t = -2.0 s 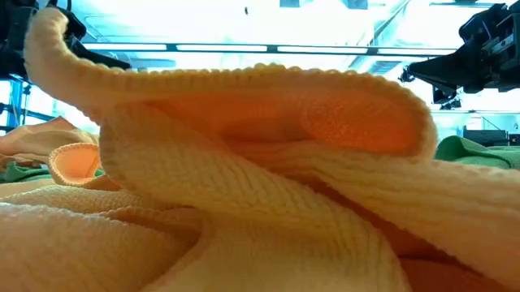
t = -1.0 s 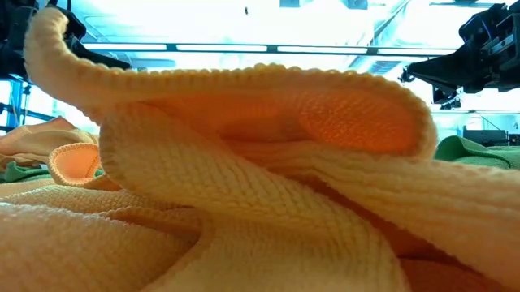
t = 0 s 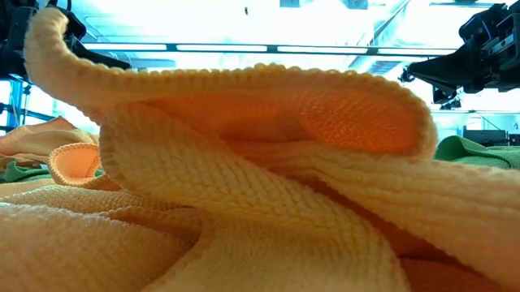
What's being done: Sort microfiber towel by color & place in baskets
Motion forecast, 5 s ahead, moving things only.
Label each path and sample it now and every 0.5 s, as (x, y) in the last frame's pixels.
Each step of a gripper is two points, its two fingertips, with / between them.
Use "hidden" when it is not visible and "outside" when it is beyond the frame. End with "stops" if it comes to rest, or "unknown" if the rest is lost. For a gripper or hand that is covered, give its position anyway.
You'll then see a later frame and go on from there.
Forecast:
green microfiber towel: (481, 158) (481, 158) (481, 158) (481, 158) (481, 158) (481, 158) (481, 158) (481, 160) (481, 163) (480, 161) (453, 115)
robot's right gripper: (409, 70)/(409, 70) (409, 70)/(409, 71) (409, 69)/(409, 69) (410, 33)/(409, 33) (403, 37)/(403, 37) (458, 83)/(458, 83) (472, 123)/(503, 121) (452, 144)/(499, 144) (447, 164)/(489, 158) (465, 163)/(468, 163) (441, 69)/(441, 69)

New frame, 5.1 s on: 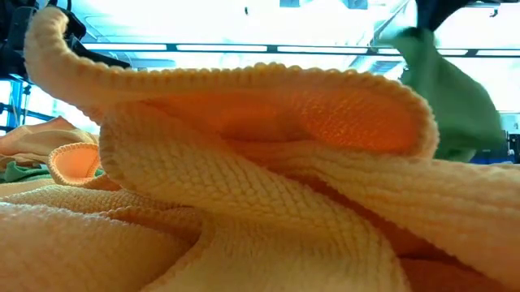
green microfiber towel: (447, 104) (361, 54) (396, 63) (388, 109) hidden hidden hidden hidden hidden hidden hidden
robot's left gripper: (130, 69)/(130, 69) (130, 69)/(130, 69) (130, 69)/(130, 69) (130, 69)/(130, 69) (130, 69)/(130, 69) (130, 69)/(130, 69) (130, 69)/(130, 69) (130, 60)/(130, 60) (132, 43)/(132, 43) (156, 46)/(156, 46) (109, 66)/(109, 66)
robot's right gripper: (415, 47)/(415, 47) outside outside (394, 68)/(394, 68) (387, 125)/(387, 125) (384, 121)/(397, 121) (395, 90)/(404, 93) (393, 52)/(393, 52) (406, 53)/(406, 53) (403, 62)/(403, 62) (415, 71)/(415, 71)

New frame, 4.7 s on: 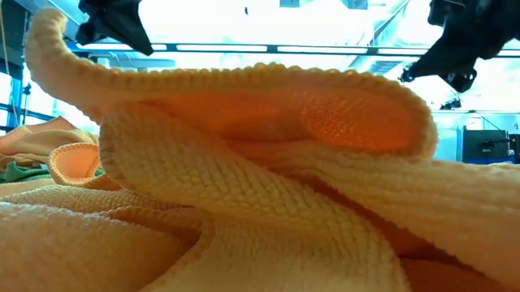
orange microfiber towel: (50, 144) (50, 144) (50, 144) (50, 145) (49, 148) (110, 81) (151, 46) (140, 88) hidden hidden hidden
robot's left gripper: (151, 53)/(151, 53) (95, 75)/(96, 75) (87, 93)/(103, 100) (68, 143)/(87, 151) (70, 142)/(71, 142) (126, 33)/(126, 33) (138, 19)/(138, 19) (149, 73)/(149, 73) (149, 118)/(151, 118) (142, 117)/(151, 117) (134, 87)/(144, 85)
robot's right gripper: (410, 73)/(410, 73) (419, 68)/(419, 68) (430, 71)/(430, 71) (431, 72)/(431, 72) (422, 73)/(422, 73) (418, 75)/(418, 75) (413, 76)/(413, 76) (408, 76)/(408, 76) stops

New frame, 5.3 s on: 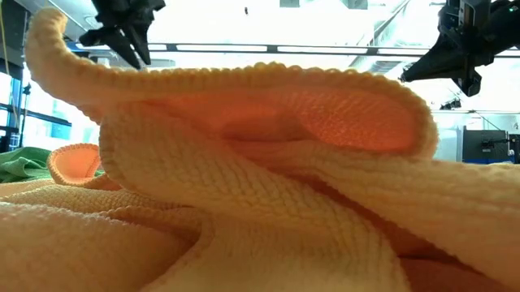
orange microfiber towel: (497, 175) (497, 175) (497, 175) (497, 175) (497, 175) hidden hidden hidden hidden (314, 18) (252, 16)
robot's left gripper: (141, 68)/(148, 64) (145, 60)/(145, 60) (150, 66)/(150, 66) (133, 95)/(133, 95) (111, 92)/(111, 92) (111, 89)/(111, 89) (115, 81)/(115, 81) (147, 57)/(147, 57) (181, 35)/(181, 31) outside outside
robot's right gripper: (405, 76)/(405, 76) (405, 76)/(405, 76) (405, 69)/(405, 69) (386, 50)/(386, 50) (393, 55)/(393, 55) (477, 121)/(479, 121) (471, 185)/(494, 183) (481, 207)/(494, 205) (434, 117)/(435, 117) outside outside

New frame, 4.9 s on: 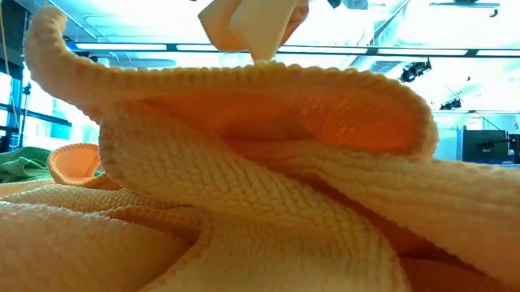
orange microfiber towel: (255, 18) (239, 10) (219, 12) (198, 21) (148, 58) hidden hidden hidden hidden hidden hidden
robot's left gripper: outside outside outside (230, 21)/(230, 20) (166, 51)/(166, 51) (156, 108)/(156, 108) (156, 140)/(157, 140) (151, 142)/(160, 142) (152, 111)/(163, 109) (139, 123)/(151, 122) (143, 127)/(154, 127)
robot's right gripper: outside outside outside (302, 8)/(308, 18) (339, 31)/(348, 41) (339, 25)/(350, 35) (338, 24)/(350, 34) (338, 24)/(350, 34) (339, 25)/(350, 35) stops

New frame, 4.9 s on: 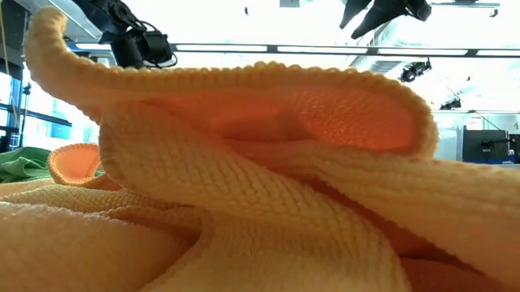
green microfiber towel: hidden hidden hidden hidden hidden hidden hidden (285, 89) (289, 55) (303, 51) (373, 45)
robot's left gripper: (149, 127)/(159, 126) (147, 126)/(158, 124) (154, 103)/(164, 99) (164, 67)/(164, 66) (151, 40)/(151, 40) (151, 46)/(151, 46) (151, 47)/(151, 47) (151, 47)/(151, 47) (151, 47)/(151, 47) (151, 47)/(151, 47) (159, 55)/(159, 55)
robot's right gripper: (342, 28)/(353, 37) (341, 27)/(353, 36) (338, 31)/(350, 40) (311, 59)/(322, 66) (274, 76)/(285, 86) (275, 116)/(283, 120) (280, 126)/(281, 126) (285, 0)/(285, 1) outside outside outside

